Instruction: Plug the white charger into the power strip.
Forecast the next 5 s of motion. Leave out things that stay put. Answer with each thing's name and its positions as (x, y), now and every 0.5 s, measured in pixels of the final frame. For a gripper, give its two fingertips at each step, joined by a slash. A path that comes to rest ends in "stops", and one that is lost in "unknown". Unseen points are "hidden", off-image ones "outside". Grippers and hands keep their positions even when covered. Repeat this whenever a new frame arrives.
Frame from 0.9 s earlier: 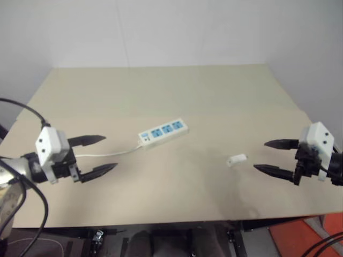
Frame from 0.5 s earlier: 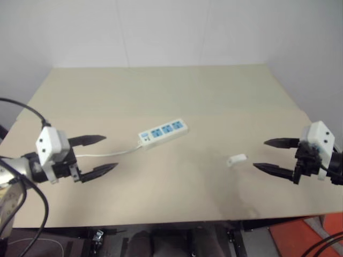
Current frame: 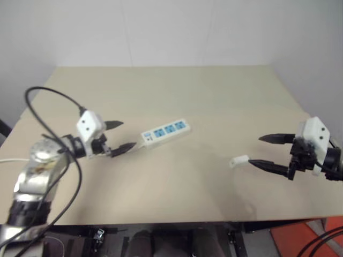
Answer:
white power strip with blue sockets: (166, 133) (167, 133) (169, 131) (168, 154) (168, 161) (173, 160) (176, 164) (179, 174) (182, 179) stops
left gripper: (124, 123)/(137, 142) (142, 127)/(152, 144) (150, 131)/(160, 144) (148, 150)/(155, 170) (147, 156)/(153, 177) (152, 154)/(159, 173) (155, 157)/(161, 176) (158, 165)/(161, 185) (161, 169)/(163, 190) stops
right gripper: (258, 139)/(248, 161) (256, 138)/(245, 160) (255, 138)/(244, 161) (254, 140)/(242, 163) (252, 138)/(241, 161) (251, 137)/(241, 160) (250, 134)/(241, 158) (246, 133)/(238, 157) (233, 148)/(236, 171) (237, 138)/(240, 175) (235, 157)/(237, 173)

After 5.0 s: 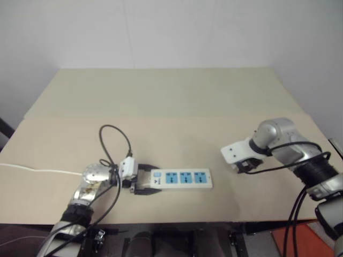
white charger: (241, 163) (223, 149) (188, 144) (168, 161) (169, 165) (171, 168) (174, 170) (172, 170) stops
left gripper: (161, 169)/(162, 190) (160, 169)/(161, 190) (161, 169)/(162, 190) (160, 169)/(161, 190) (160, 169)/(161, 190) (161, 169)/(162, 190) (162, 170)/(163, 191) (161, 169)/(162, 191) (160, 169)/(161, 191) (156, 164)/(156, 188) (134, 154)/(135, 181)
right gripper: (235, 157)/(237, 173) (218, 145)/(218, 156) (181, 139)/(179, 148) (162, 155)/(160, 164) (163, 159)/(160, 169) (166, 161)/(163, 171) (168, 164)/(166, 174) (167, 164)/(165, 174) (168, 162)/(165, 181) (181, 157)/(178, 179) (218, 146)/(215, 169)

